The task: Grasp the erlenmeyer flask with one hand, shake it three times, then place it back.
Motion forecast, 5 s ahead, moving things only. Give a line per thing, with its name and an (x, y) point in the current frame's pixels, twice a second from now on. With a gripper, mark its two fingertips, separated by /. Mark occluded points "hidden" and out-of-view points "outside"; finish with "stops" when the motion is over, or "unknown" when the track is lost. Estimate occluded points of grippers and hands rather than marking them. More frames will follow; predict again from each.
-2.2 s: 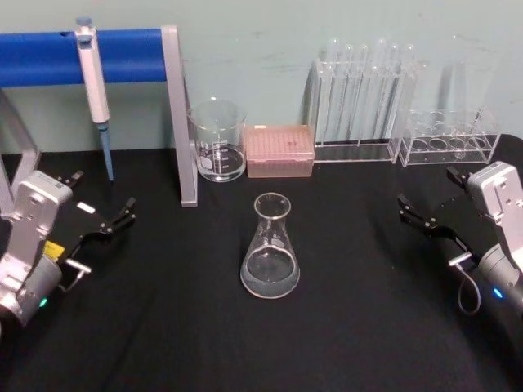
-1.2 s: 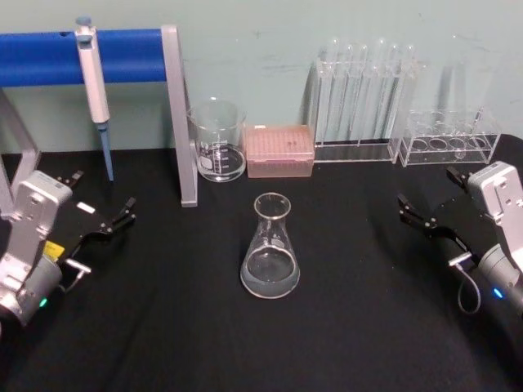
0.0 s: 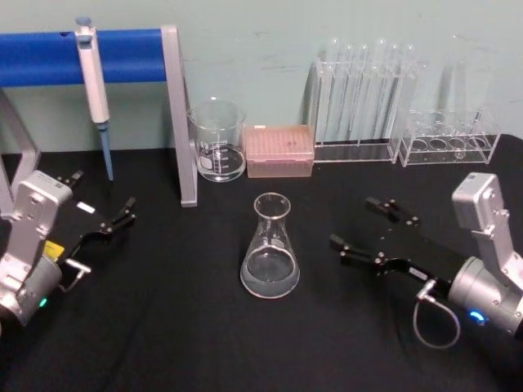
glass erlenmeyer flask: (270, 249) (270, 249) (270, 249) (270, 249) (270, 249) (270, 249) (271, 248) (274, 238) (278, 216) (287, 179) (293, 170)
robot's right gripper: (336, 240)/(371, 205) (294, 251)/(326, 213) (272, 246)/(304, 208) (258, 239)/(289, 202) (248, 237)/(279, 200) (248, 236)/(278, 199) (254, 228)/(272, 206) (257, 224)/(271, 207) (262, 195)/(278, 178) (274, 149)/(292, 132) (279, 142)/(297, 125)

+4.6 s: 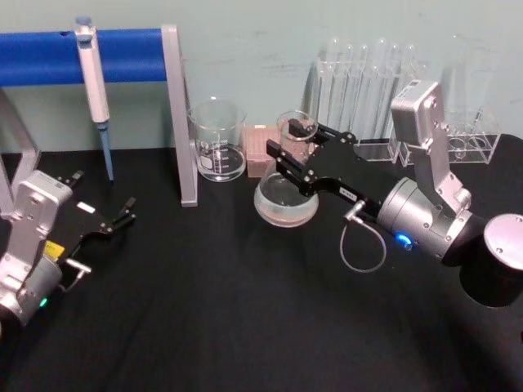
glass erlenmeyer flask: (289, 172) (293, 169) (284, 176) (275, 184) (260, 195) (229, 228) (218, 248) (238, 229) (278, 193) (319, 173) (340, 166)
robot's right gripper: (275, 145)/(294, 128) (279, 142)/(298, 126) (280, 145)/(298, 129) (272, 150)/(291, 134) (244, 167)/(261, 149) (206, 203)/(221, 180) (192, 231)/(205, 206) (212, 210)/(227, 187) (262, 166)/(279, 149) (306, 145)/(325, 130) (329, 137)/(349, 124)

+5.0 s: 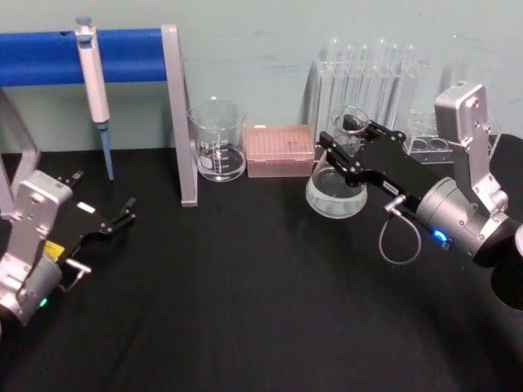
glass erlenmeyer flask: (340, 166) (322, 173) (299, 183) (259, 206) (235, 230) (230, 240) (261, 209) (303, 179) (340, 162) (339, 164) (316, 174)
robot's right gripper: (329, 137)/(349, 124) (324, 140)/(343, 127) (284, 156)/(302, 140) (240, 180)/(257, 161) (215, 207)/(230, 185) (207, 219)/(221, 194) (242, 183)/(258, 163) (288, 150)/(306, 134) (332, 131)/(352, 118) (347, 128)/(367, 115) (321, 136)/(340, 122)

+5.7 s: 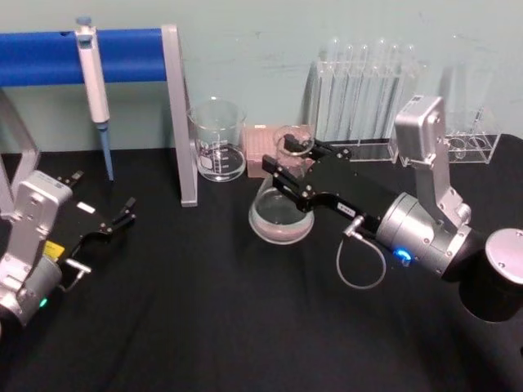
glass erlenmeyer flask: (284, 188) (281, 190) (281, 190) (282, 189) (281, 189) (281, 188) (281, 188) (282, 188) (281, 189) (281, 189) (279, 202)
robot's right gripper: (271, 160)/(289, 144) (264, 165)/(282, 148) (268, 163)/(286, 146) (268, 161)/(286, 145) (267, 161)/(285, 145) (266, 161)/(284, 144) (267, 160)/(285, 144) (268, 161)/(285, 144) (267, 161)/(285, 144) (267, 161)/(284, 144) (265, 171)/(282, 155)

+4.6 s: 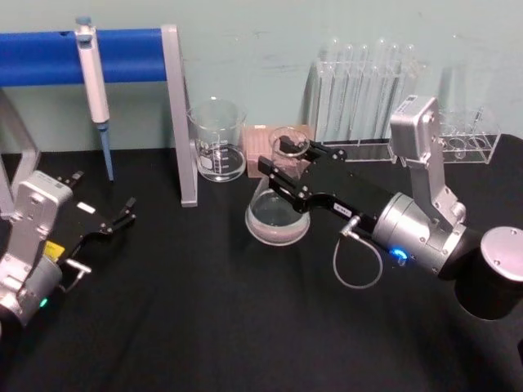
glass erlenmeyer flask: (281, 189) (279, 205) (277, 220) (276, 234) (276, 237) (277, 240) (277, 243) stops
robot's right gripper: (267, 162)/(284, 145) (265, 175)/(282, 160) (263, 193)/(279, 178) (261, 207)/(276, 192) (260, 213)/(276, 198) (261, 216)/(276, 201) (260, 217)/(276, 202) (254, 223)/(283, 195) (253, 226)/(287, 194) (278, 241)/(310, 206) (314, 228)/(348, 194)

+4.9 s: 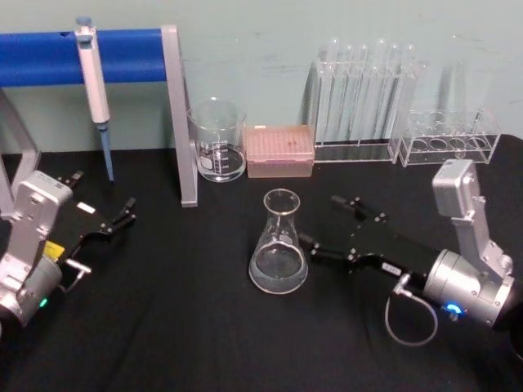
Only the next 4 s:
robot's right gripper: (303, 240)/(334, 204) (350, 183)/(396, 164) (350, 209)/(394, 194) (348, 215)/(392, 199) stops

